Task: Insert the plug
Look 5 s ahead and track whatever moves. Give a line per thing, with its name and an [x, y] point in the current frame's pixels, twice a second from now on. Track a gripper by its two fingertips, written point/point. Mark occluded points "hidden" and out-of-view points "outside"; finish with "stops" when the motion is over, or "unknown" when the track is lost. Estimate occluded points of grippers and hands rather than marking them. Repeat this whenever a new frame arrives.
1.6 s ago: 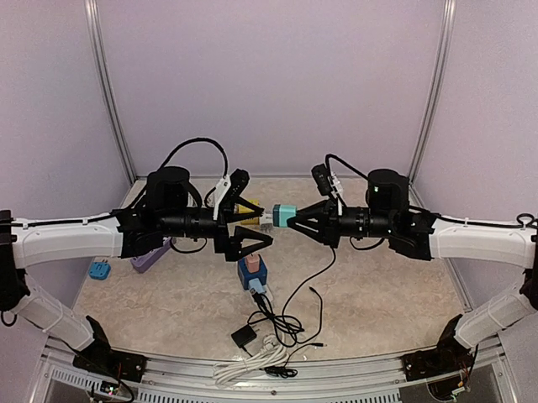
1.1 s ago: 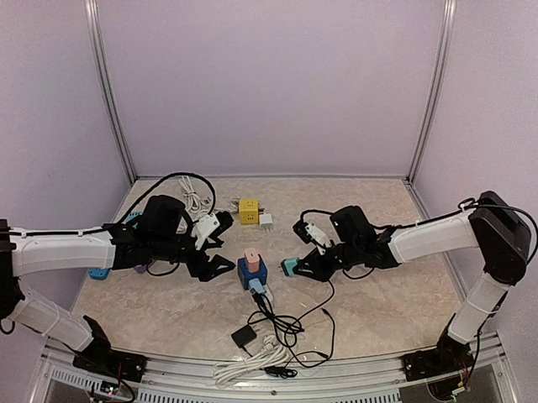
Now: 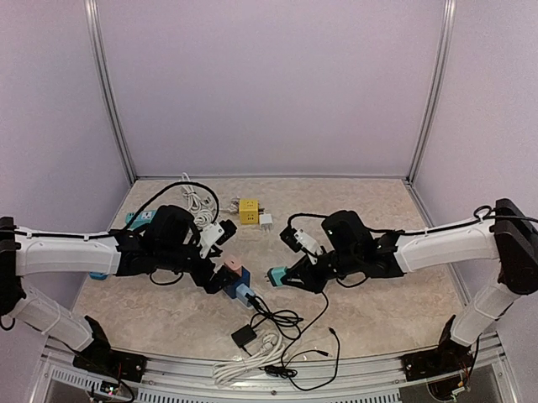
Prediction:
teal charger plug: [278, 276] [284, 275] [292, 279] [299, 286] [296, 287] [298, 291] [297, 291] [296, 290] [295, 291] [292, 290] [291, 285]
dark blue cube socket: [235, 280] [235, 278] [239, 281] [252, 289] [267, 290] [268, 289] [269, 288] [270, 288] [270, 287] [270, 283] [272, 275]
pink charger: [232, 267] [233, 265] [236, 270] [248, 280] [261, 279] [262, 277] [264, 276] [267, 275] [268, 274] [272, 272] [280, 266]
light blue charger: [245, 295] [244, 292] [245, 298] [251, 309] [261, 309] [262, 307] [263, 306] [264, 305] [264, 304] [264, 300] [266, 292]
white power strip: [242, 294] [242, 292] [245, 296] [259, 303] [274, 303] [274, 301] [274, 301] [273, 300] [271, 298] [268, 295] [260, 289]
coiled white cord: [250, 361] [249, 360] [247, 365] [243, 374] [240, 375] [240, 375] [240, 375] [240, 375] [240, 375] [240, 374] [237, 370]
black power adapter: [244, 336] [244, 336] [244, 339] [243, 347] [240, 352] stops
robot's left gripper: [220, 253]/[238, 278] [222, 263]/[237, 282] [227, 267]/[237, 282] [248, 280]/[244, 300] [266, 276]/[259, 295] [265, 276]/[258, 295] [265, 276]/[259, 295] [267, 276]/[261, 294] [268, 274]/[263, 292] [269, 272]/[264, 290] [274, 260]/[272, 280]
robot's right gripper: [283, 281]/[287, 277] [291, 280]/[294, 275] [294, 279]/[298, 275] [310, 294]/[311, 288] [304, 292]/[304, 285] [304, 297]/[304, 290] [302, 294]/[303, 287] [302, 295]/[302, 289] [297, 297]/[297, 291] [292, 295]/[293, 289] [288, 291]/[290, 286]

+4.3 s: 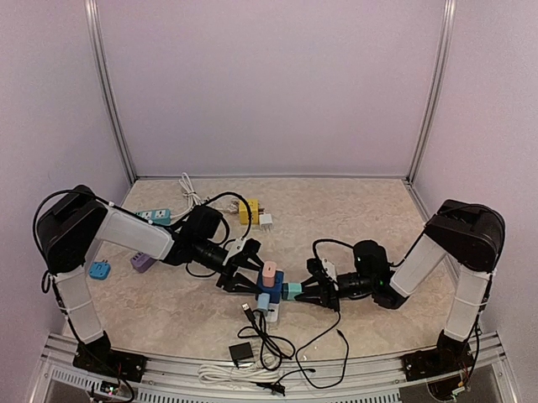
teal charger plug: [293, 291] [292, 286] [290, 282] [288, 278] [288, 276] hidden hidden hidden hidden hidden hidden
dark blue cube socket: [270, 286] [271, 278] [271, 272] [267, 272] [266, 272] hidden hidden hidden hidden hidden hidden
pink charger: [269, 274] [278, 268] [280, 263] [268, 260] [264, 260] hidden hidden [264, 260] hidden hidden hidden
light blue charger: [263, 303] [266, 295] [266, 289] [263, 288] [264, 289] hidden hidden hidden hidden hidden hidden
white power strip: [271, 297] [263, 291] [259, 287] [264, 286] [268, 286] [268, 286] hidden hidden hidden hidden hidden
coiled white cord: [240, 375] [238, 371] [236, 369] [236, 369] [236, 369] [236, 369] [236, 369] [236, 366] [249, 346] [290, 303] [313, 286]
black power adapter: [240, 352] [239, 351] [238, 350] [238, 350] [238, 350] [238, 350] [238, 350] [237, 348] [249, 332] [290, 292] [312, 277]
robot's left gripper: [269, 274]/[262, 292] [274, 262]/[271, 282] [274, 259]/[272, 278] [266, 257]/[263, 275] [242, 262]/[243, 292] [205, 244]/[221, 273] [165, 232]/[189, 254] [160, 228]/[184, 250] [159, 227]/[183, 248] [156, 226]/[180, 246] [150, 226]/[176, 243]
robot's right gripper: [294, 296]/[294, 290] [285, 294]/[287, 289] [291, 291]/[295, 279] [298, 276]/[303, 248] [286, 264]/[297, 230] [262, 251]/[294, 241] [234, 312]/[275, 304] [255, 301]/[290, 296] [283, 278]/[314, 275] [330, 244]/[358, 243] [339, 236]/[367, 232]

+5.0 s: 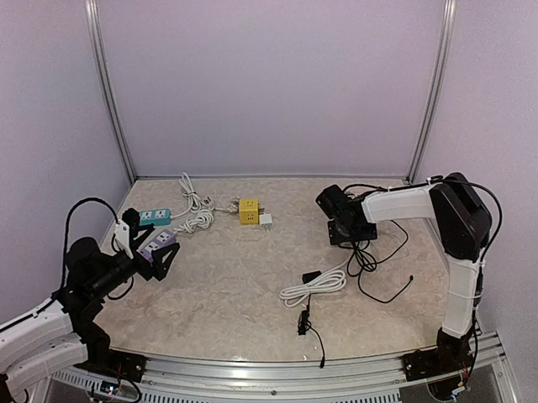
purple power strip: [154, 251] [154, 251] [154, 251] [154, 251] [166, 266] [183, 290] [194, 292] [204, 293] [213, 295] stops
robot's left gripper: [152, 226]/[177, 243] [112, 193]/[144, 206] [117, 244]/[138, 266] [135, 250]/[153, 266] [143, 263]/[151, 271] [177, 289]/[177, 303] [213, 274]/[210, 301] [240, 163]/[246, 188] [254, 201]/[253, 227] [245, 201]/[247, 223] [248, 206]/[250, 218]
robot's right gripper: [340, 235]/[368, 231] [328, 228]/[361, 224] [312, 235]/[349, 227] [295, 253]/[334, 240] [286, 237]/[326, 223] [282, 185]/[320, 180] [278, 175]/[314, 173] [278, 192]/[313, 188] [290, 211]/[326, 207] [286, 215]/[322, 210] [287, 216]/[322, 210]

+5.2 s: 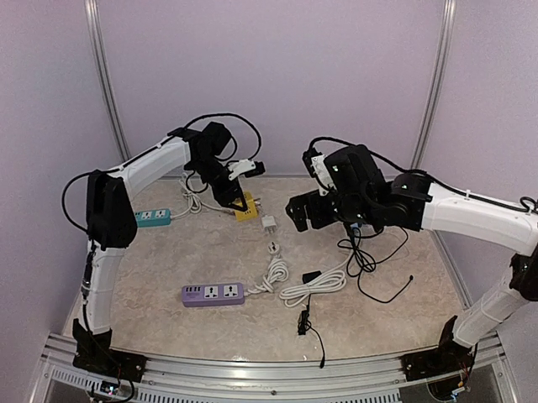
yellow cube socket: [245, 207] [215, 216] [215, 233] [213, 234] [219, 225] [222, 189] [219, 174] [212, 201] [208, 224] [204, 211] [198, 204]
robot's left gripper: [240, 196]/[244, 208] [213, 200]/[214, 213] [214, 217]/[214, 231] [214, 220]/[214, 234] [218, 192]/[217, 218] [187, 118]/[188, 159] [172, 167]/[154, 240] [195, 175]/[177, 236] [182, 159]/[184, 224] [182, 174]/[185, 228] [188, 186]/[189, 215]
robot's right gripper: [286, 211]/[321, 198] [255, 259]/[264, 206] [222, 256]/[217, 210] [221, 245]/[216, 219] [225, 241]/[228, 213] [234, 201]/[247, 178] [224, 173]/[229, 157] [209, 236]/[212, 215] [211, 236]/[216, 214] [202, 209]/[211, 184] [198, 219]/[205, 192]

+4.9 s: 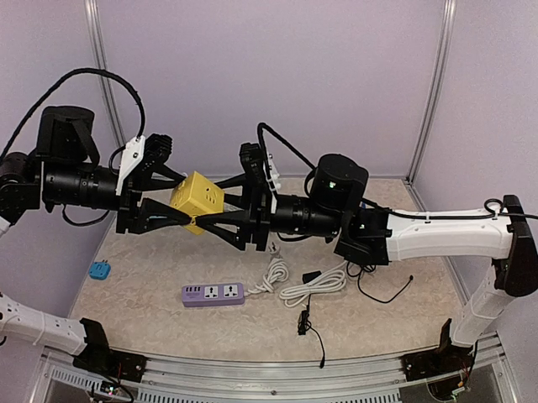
yellow cube socket: [197, 202] [202, 222] [198, 284] [205, 284] [208, 286] [209, 288] [211, 288] stops
robot's left gripper: [188, 187]/[189, 214] [197, 201]/[200, 229] [197, 268]/[196, 290] [203, 268]/[202, 289] [206, 272]/[204, 293] [207, 280]/[205, 301] [213, 279]/[211, 300] [203, 252]/[195, 286] [148, 184]/[161, 211] [139, 210]/[158, 229] [114, 225]/[137, 241]
robot's right gripper: [198, 219]/[205, 192] [212, 225]/[230, 188] [281, 240]/[308, 214] [294, 243]/[321, 219] [296, 241]/[323, 216] [298, 243]/[325, 218] [294, 242]/[322, 217] [281, 213]/[313, 194] [254, 204]/[285, 194] [259, 233]/[282, 225] [274, 235]/[276, 235]

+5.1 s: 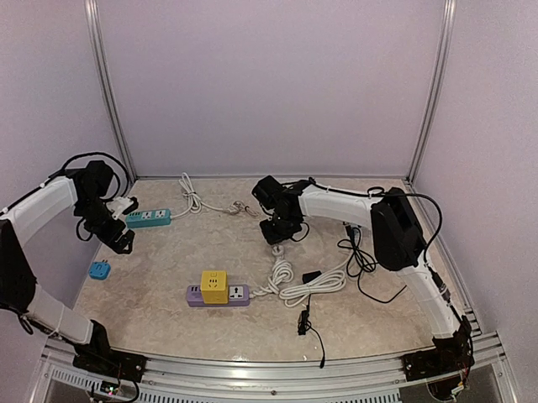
white charger plug: hidden [263, 213] [231, 192] [201, 175] [187, 178] [162, 177] [144, 178] [142, 186] [141, 197] [134, 194] [142, 215]
teal power strip: [148, 218] [148, 218] [148, 218] [148, 218] [148, 218] [148, 218] [148, 218] [148, 218] [148, 218] [148, 218] [159, 231]
robot's left gripper: [107, 235]/[130, 251] [109, 224]/[131, 239] [162, 158]/[175, 172] [185, 177]/[197, 179] [196, 176]/[200, 176] [186, 180]/[191, 180] [130, 186]/[138, 186] [135, 196]/[140, 200] [140, 200]/[140, 206] [138, 191]/[140, 197] [138, 219]/[141, 225]
robot's right gripper: [276, 238]/[278, 238] [277, 225]/[278, 224] [226, 202]/[228, 200] [212, 190]/[213, 188] [210, 191]/[211, 190] [199, 207]/[230, 177] [231, 213]/[262, 189] [244, 221]/[274, 199] [240, 222]/[270, 200] stops

